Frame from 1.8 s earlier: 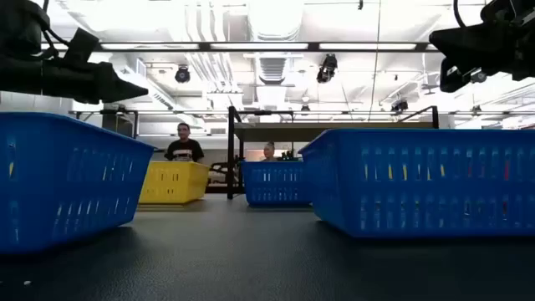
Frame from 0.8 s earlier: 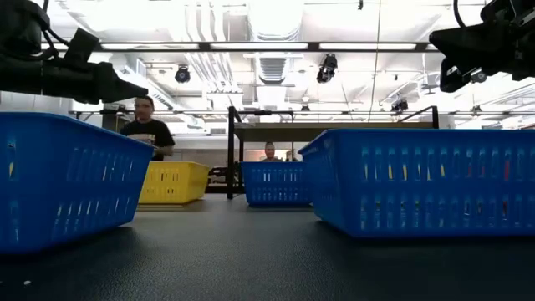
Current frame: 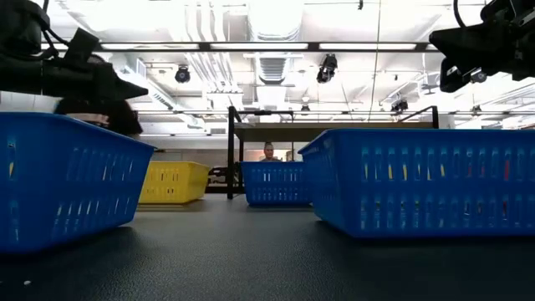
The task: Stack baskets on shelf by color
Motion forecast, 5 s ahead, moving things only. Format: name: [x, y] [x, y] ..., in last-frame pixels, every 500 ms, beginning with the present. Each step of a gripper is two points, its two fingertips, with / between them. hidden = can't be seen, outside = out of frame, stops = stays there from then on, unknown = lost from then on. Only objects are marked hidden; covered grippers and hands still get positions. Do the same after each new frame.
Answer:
left gripper: [148, 90]/[148, 93] [148, 90]/[148, 93] [148, 90]/[148, 93] [148, 90]/[148, 93] [148, 77]/[148, 81] [146, 53]/[147, 60] [141, 34]/[142, 43] [138, 29]/[140, 35] [118, 0]/[123, 0] [114, 0]/[120, 0] [110, 0]/[116, 0]
right gripper: [429, 36]/[430, 40] [429, 36]/[430, 40] [429, 36]/[430, 40] [421, 20]/[421, 26] [390, 16]/[390, 23] [342, 17]/[342, 24] [296, 15]/[297, 22] [277, 34]/[280, 40] [271, 57]/[276, 62] [254, 83]/[259, 86] [259, 111]/[265, 114]

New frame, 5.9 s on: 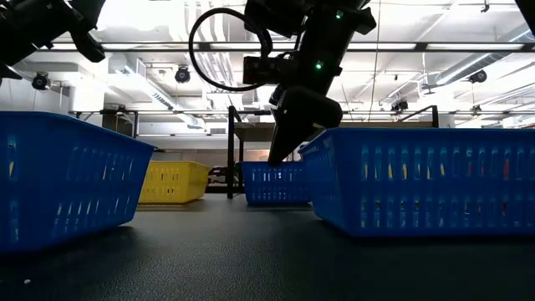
blue plastic basket: [279, 183] [286, 133] [294, 83] [300, 48] [303, 69] [287, 117] [267, 171] [262, 182] [262, 182] [261, 181] [258, 180]
right gripper: [268, 163]/[275, 166] [277, 105]/[283, 106] [286, 47]/[291, 47] [293, 2]/[298, 2] [295, 11]/[299, 14] [293, 43]/[298, 45] [290, 80]/[296, 82] [302, 128]/[326, 128] [307, 139]/[337, 137] [307, 148]/[329, 146] [306, 157]/[319, 156]

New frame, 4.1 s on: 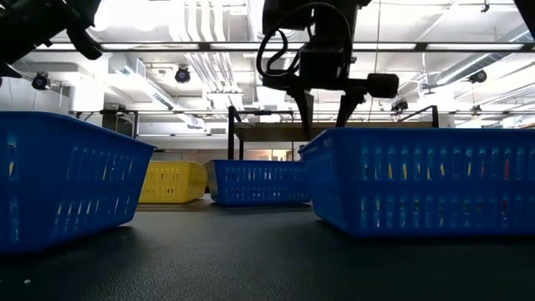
blue plastic basket: [262, 182] [260, 181] [258, 180] [261, 149] [272, 75] [298, 53] [329, 98] [326, 110] [326, 110] [325, 110] [320, 109]
right gripper: [308, 140]/[338, 138] [307, 149]/[327, 148] [306, 158]/[317, 159] [299, 135]/[303, 136] [280, 62]/[284, 63] [287, 42]/[290, 43] [316, 89]/[319, 89] [314, 104]/[318, 104] [329, 104]/[333, 104] [345, 104]/[348, 104] [347, 105]/[351, 106]

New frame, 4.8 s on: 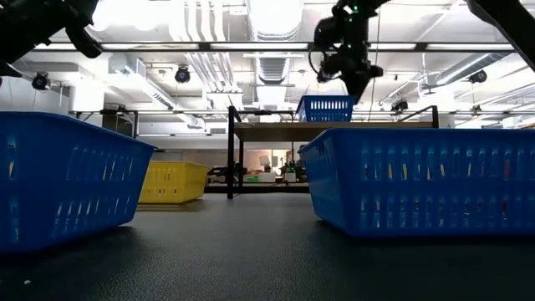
blue plastic basket: [325, 110] [311, 109] [296, 109] [280, 110] stops
yellow plastic basket: [409, 181] [409, 181] [409, 181] [409, 181] [409, 181] [409, 181] [409, 181] [409, 181] [409, 181] [409, 181] [395, 132]
left gripper: [94, 0]/[104, 0] [92, 0]/[102, 0] [90, 0]/[100, 0] [91, 0]/[101, 0] [95, 0]/[105, 0] [109, 0]/[117, 0] [129, 0]/[136, 3] [134, 0]/[139, 4] stops
right gripper: [354, 104]/[357, 105] [338, 106]/[341, 107] [324, 109]/[327, 110] [318, 101]/[321, 102] [326, 64]/[329, 66] [340, 74]/[344, 77] [386, 116]/[392, 120] [421, 154]/[433, 157] [423, 171]/[430, 172] [408, 151]/[416, 154] [390, 90]/[397, 93]

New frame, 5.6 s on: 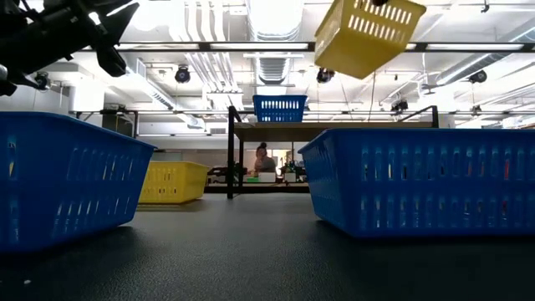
yellow plastic basket: [366, 33] [353, 73] [344, 98] [339, 112] [338, 113] [337, 111] [337, 110] stops
right gripper: [374, 3]/[379, 5] [350, 56]/[354, 58] [340, 86]/[344, 88] [335, 105]/[338, 106] [334, 107]/[338, 109] [332, 101]/[336, 103] [335, 90]/[339, 92] [351, 86]/[355, 88] [365, 102]/[368, 103] [357, 113]/[359, 114] [356, 76]/[359, 78]

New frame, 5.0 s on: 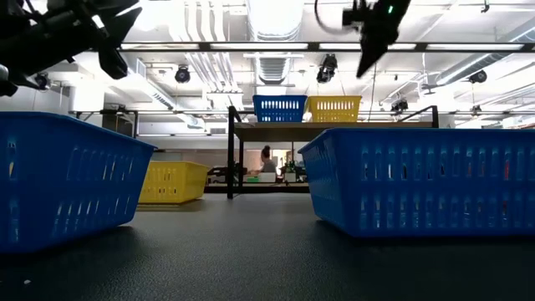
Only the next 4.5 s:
yellow plastic basket: [166, 182] [166, 182] [166, 182] [166, 182] [166, 182] [166, 182] [166, 182] [172, 182] [188, 182] [194, 182]
left gripper: [139, 0]/[142, 8] [157, 17]/[162, 26] [153, 56]/[159, 62] [144, 100]/[151, 102] [136, 144]/[142, 142] [142, 151]/[156, 149] [151, 175]/[159, 173] [167, 173]/[174, 170] [193, 161]/[200, 157] [205, 99]/[210, 97]
right gripper: [356, 76]/[359, 78] [354, 48]/[358, 52] [355, 48]/[359, 52] [354, 52]/[358, 57] [353, 57]/[357, 62] [353, 58]/[357, 63] [351, 54]/[355, 60] [341, 47]/[343, 55] [323, 47]/[323, 58] [277, 45]/[283, 60]

